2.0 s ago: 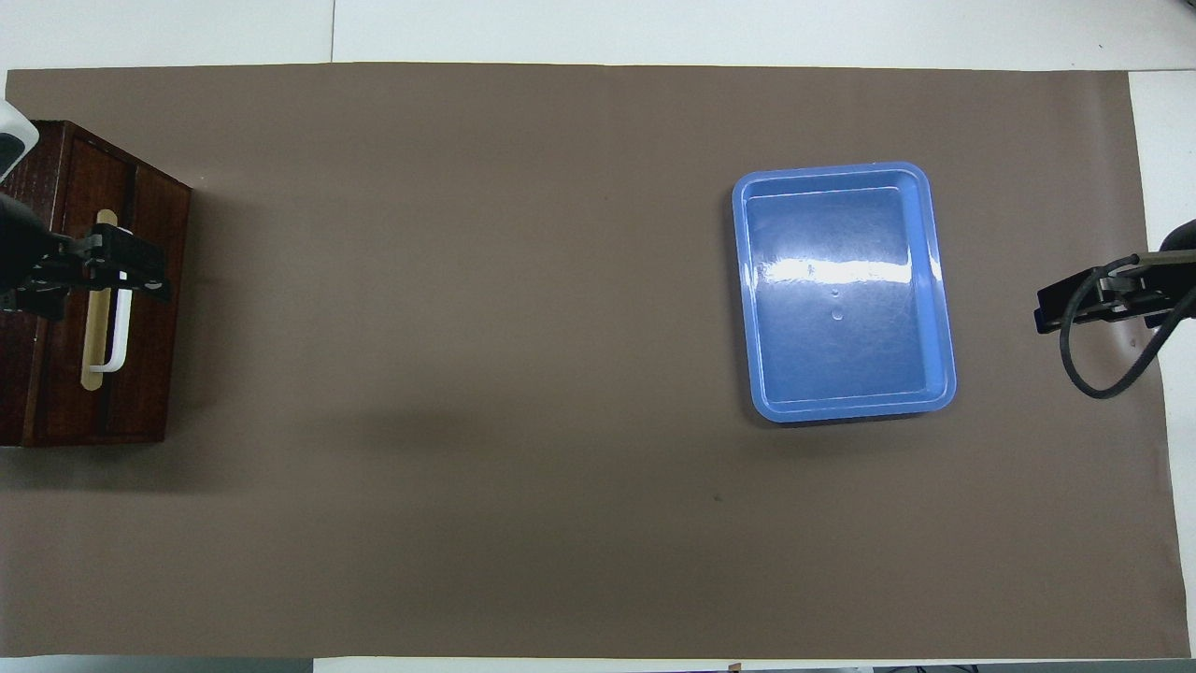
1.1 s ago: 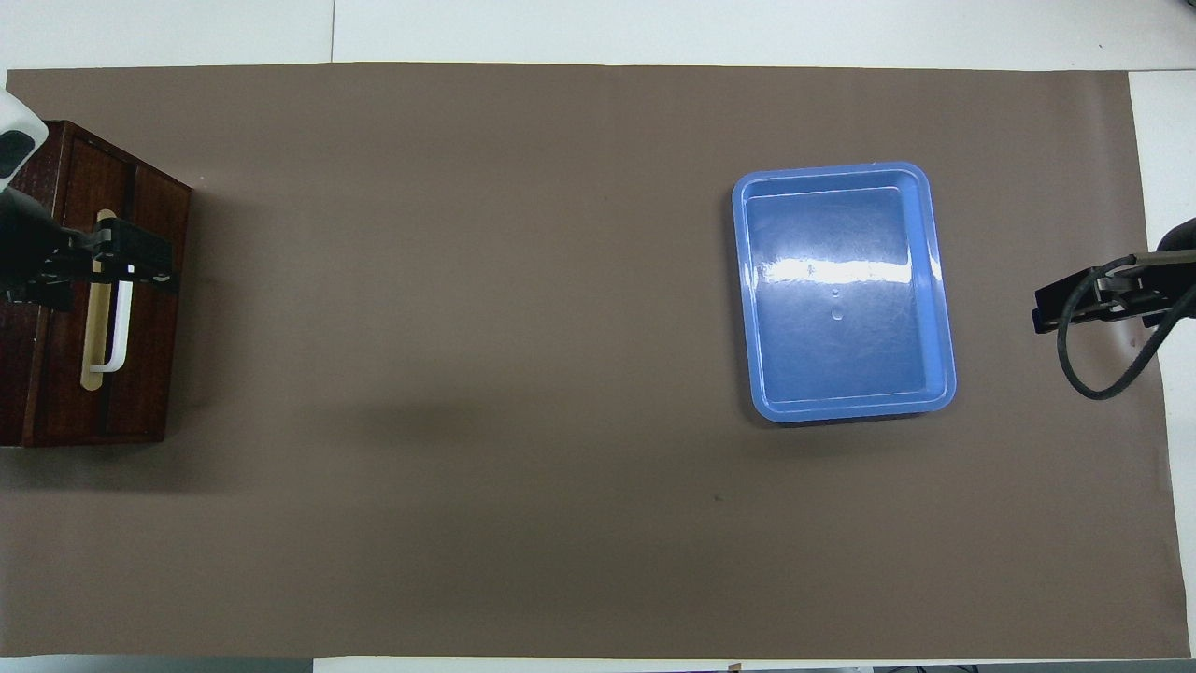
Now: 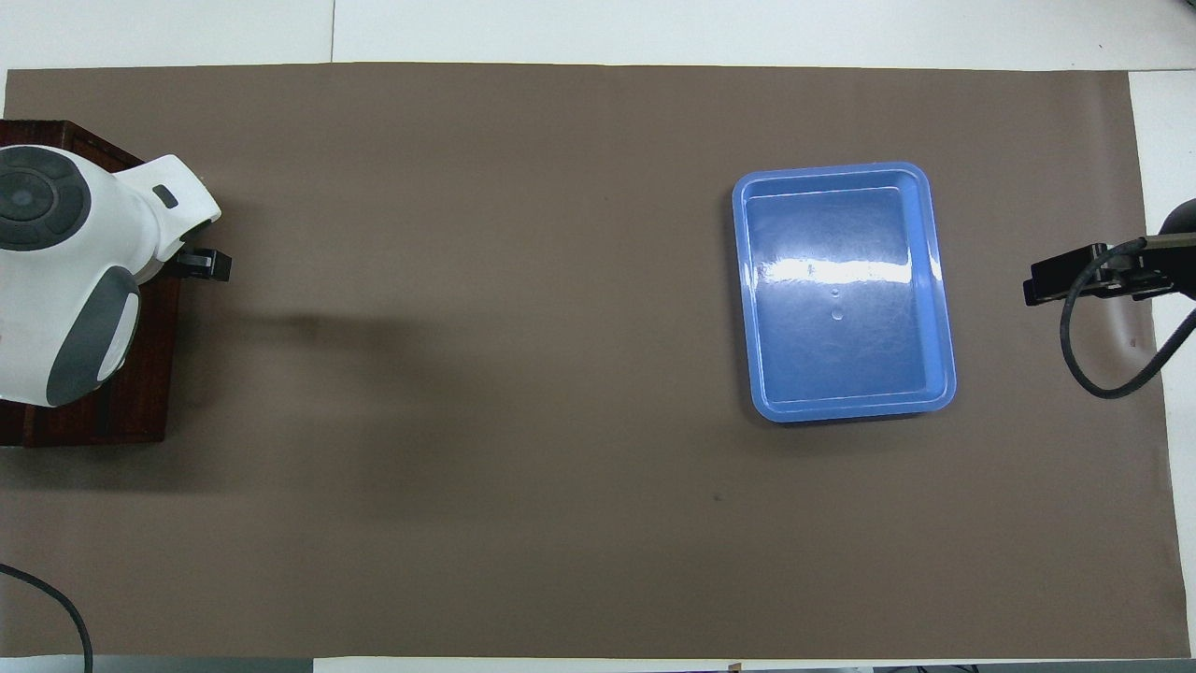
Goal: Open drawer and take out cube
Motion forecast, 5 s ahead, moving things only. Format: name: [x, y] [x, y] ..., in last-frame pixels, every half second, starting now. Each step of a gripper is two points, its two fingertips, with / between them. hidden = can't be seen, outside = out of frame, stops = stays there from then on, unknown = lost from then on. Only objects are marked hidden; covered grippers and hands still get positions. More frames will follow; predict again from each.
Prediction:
wooden drawer with white handle: [78, 293] [78, 293] [87, 293] [126, 293] [153, 295] stops
yellow cube: hidden hidden hidden hidden hidden [179, 310] [179, 310] [179, 310] [179, 310] [181, 301] [232, 282]
robot's left gripper: [202, 264]/[112, 251] [192, 264]/[103, 250] [206, 274]/[121, 263] [299, 258]/[219, 261] [351, 260]/[274, 268] [289, 211]/[200, 239] [137, 186]/[77, 258] [146, 247]/[130, 326] [150, 262]/[152, 337] [161, 278]/[163, 321] [220, 254]/[219, 302]
robot's right gripper: [1133, 287]/[1033, 292] [1123, 288]/[1024, 291] [1119, 289]/[1021, 290] [1114, 290]/[1016, 291] [1105, 290]/[1007, 292] [1105, 290]/[1007, 292] [1105, 290]/[1007, 292] [1103, 290]/[1005, 292] [1096, 293]/[998, 294] [996, 334]/[906, 306] [820, 368]/[755, 305]

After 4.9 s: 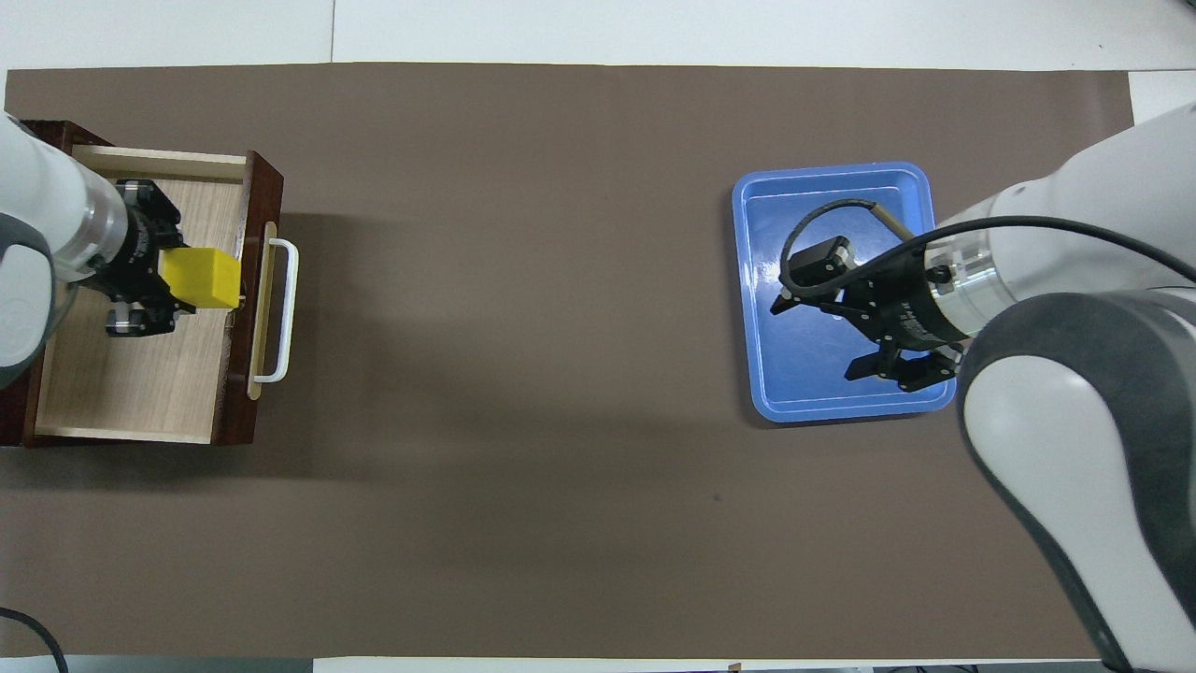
wooden drawer with white handle: [163, 295] [163, 295] [163, 295] [163, 295] [163, 295] [163, 295] [163, 295] [163, 295] [163, 295] [159, 295] [125, 294]
yellow cube: [202, 279] [424, 305] [501, 329] [532, 336] [534, 336] [540, 342] [540, 342] [536, 334] [676, 237] [793, 258] [837, 286]
robot's left gripper: [193, 253]/[191, 302] [403, 287]/[412, 334] [494, 330]/[509, 374] [503, 325]/[522, 368] [503, 328]/[521, 370] [505, 332]/[523, 374] [505, 332]/[523, 375] [428, 275]/[450, 352] [311, 241]/[308, 319] [284, 256]/[269, 330] [189, 238]/[181, 314]
robot's right gripper: [845, 366]/[776, 306] [678, 373]/[635, 298] [614, 380]/[586, 301] [596, 385]/[570, 311] [557, 395]/[530, 319] [550, 379]/[531, 322] [545, 369]/[530, 324] [543, 361]/[528, 315] [672, 271]/[666, 223] [796, 274]/[791, 231] [841, 308]/[834, 270]

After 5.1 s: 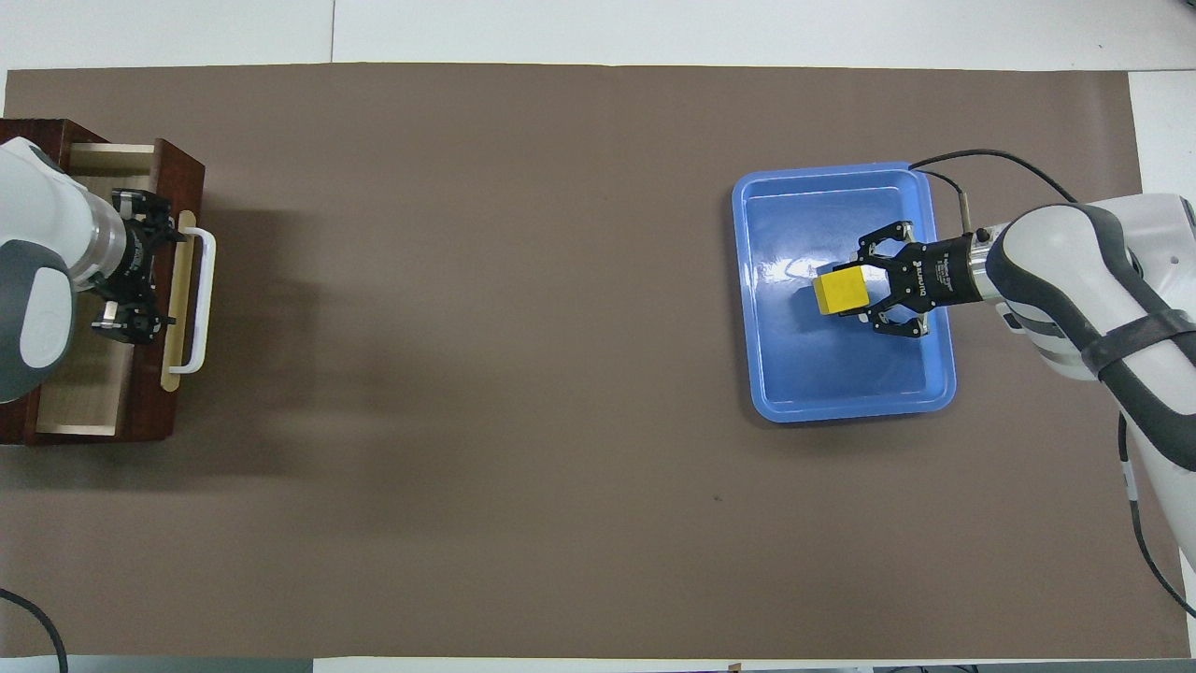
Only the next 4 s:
wooden drawer with white handle: [120, 293] [92, 293] [78, 293] stops
robot's left gripper: [170, 235]/[161, 312] [108, 227]/[100, 304] [93, 222]/[75, 299] [145, 220]/[92, 297] [196, 298]/[98, 331] [216, 327]/[115, 346] [196, 332]/[95, 346] [187, 329]/[85, 344] [183, 319]/[81, 335]
robot's right gripper: [840, 309]/[833, 271] [835, 319]/[829, 280] [842, 332]/[831, 268] [865, 319]/[842, 250] [929, 307]/[877, 240] [1067, 271]/[974, 266] [1085, 293]/[985, 315] [1110, 303]/[1009, 318] [1108, 306]/[1007, 316]

